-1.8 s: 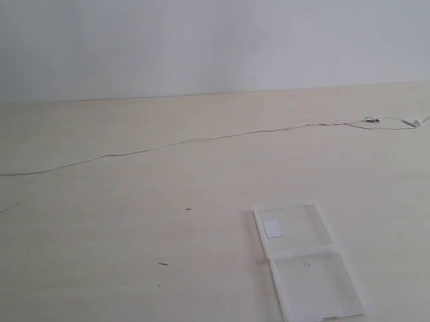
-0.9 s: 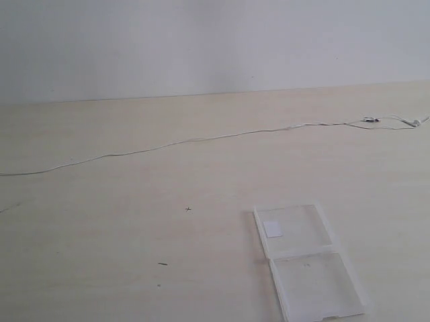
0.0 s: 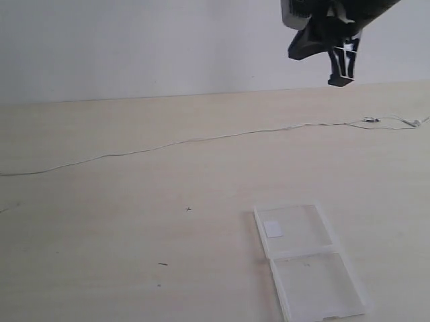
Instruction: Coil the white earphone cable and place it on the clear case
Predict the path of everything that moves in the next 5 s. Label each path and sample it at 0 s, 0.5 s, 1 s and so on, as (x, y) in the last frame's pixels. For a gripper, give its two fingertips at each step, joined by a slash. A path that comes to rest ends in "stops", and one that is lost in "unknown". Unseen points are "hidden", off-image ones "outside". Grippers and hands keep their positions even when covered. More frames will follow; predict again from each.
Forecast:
robot's right gripper: (288, 56)/(288, 56) (250, 88)/(250, 88) (216, 109)/(216, 109) (223, 122)/(223, 121) (252, 113)/(252, 113) (246, 131)/(246, 131) (257, 151)/(257, 150) (233, 129)/(233, 126) (215, 135)/(216, 123) (209, 143)/(211, 127) (210, 146)/(212, 129)

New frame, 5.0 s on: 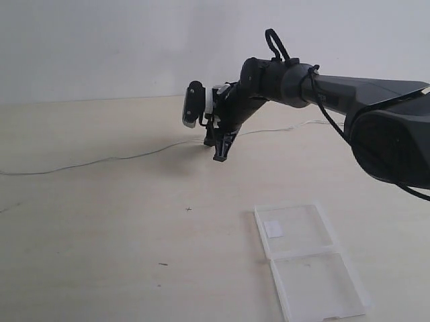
white earphone cable: (242, 135) (242, 135) (239, 141) (236, 150) (236, 158) (236, 168) (236, 168) (236, 168) (236, 168) (228, 137) (215, 108)
robot's right gripper: (210, 146)/(212, 129) (211, 143)/(211, 137) (212, 147)/(212, 147) (226, 154)/(226, 154) (223, 149)/(223, 149) (218, 58)/(218, 58) (198, 179)/(212, 164) (202, 176)/(215, 164) (209, 173)/(210, 172) (193, 108)/(193, 108) outside

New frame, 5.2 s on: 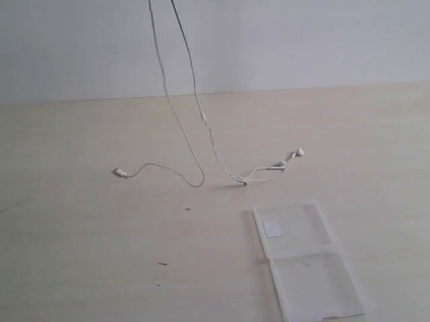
white earphone cable: (205, 121) (204, 111) (200, 84) (195, 95) (204, 100) (209, 101) (206, 101) (204, 101) (210, 96) (216, 100) (208, 100)
robot's left gripper: outside outside outside outside outside outside (54, 127)/(54, 127) (181, 143)/(185, 146) (181, 115)/(212, 133) (192, 113)/(225, 124) (215, 97)/(248, 116)

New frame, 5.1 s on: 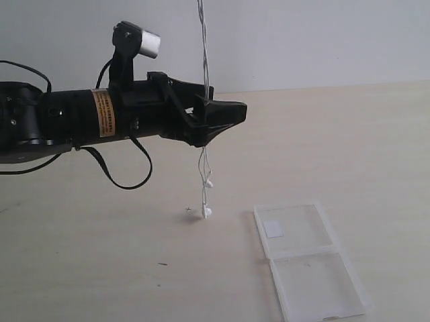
white earphone cable: (206, 99) (212, 99) (215, 101) (206, 107) (205, 101) (208, 91) (211, 82) (203, 76) (194, 72) (185, 66) (176, 51)
robot's left gripper: (216, 92)/(249, 111) (212, 99)/(241, 117) (217, 93)/(245, 112) (226, 99)/(226, 99) (223, 95)/(224, 95) (207, 57)/(207, 57) (204, 15)/(205, 15) outside outside outside outside
robot's right gripper: outside outside outside outside outside outside (262, 68)/(265, 67) (237, 113)/(268, 103) (266, 173)/(295, 155) (240, 123)/(272, 105) (210, 96)/(242, 81)

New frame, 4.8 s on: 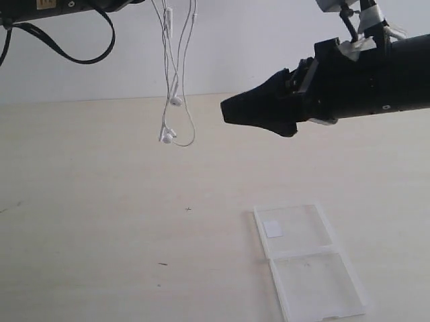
white earphone cable: (175, 60) (176, 37) (196, 44) (186, 52) (196, 48) (200, 47) (200, 48) (200, 48) (201, 47) (203, 46) (208, 47)
robot's right gripper: (217, 111)/(250, 94) (192, 120)/(223, 89) (185, 94)/(219, 66) (191, 89)/(232, 62) (183, 77)/(228, 53) (176, 80)/(219, 57) (172, 80)/(214, 58) (170, 76)/(212, 55) (170, 70)/(208, 51) (170, 67)/(200, 53) (185, 60)/(186, 59)

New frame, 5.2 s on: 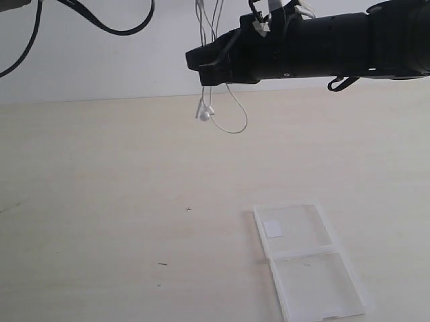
white earphone cable: (211, 48) (210, 50) (204, 52) (202, 53) (204, 52) (183, 54) (195, 54) (207, 54) (213, 58) (215, 59) (217, 60)
robot's right gripper: (185, 60)/(186, 59) (185, 60)/(186, 59) (170, 65)/(195, 55) (164, 70)/(197, 61) (171, 67)/(211, 58) (168, 69)/(208, 62) (168, 66)/(207, 57) (169, 65)/(209, 57) (173, 65)/(213, 56) (175, 59)/(205, 53) (190, 58)/(192, 57)

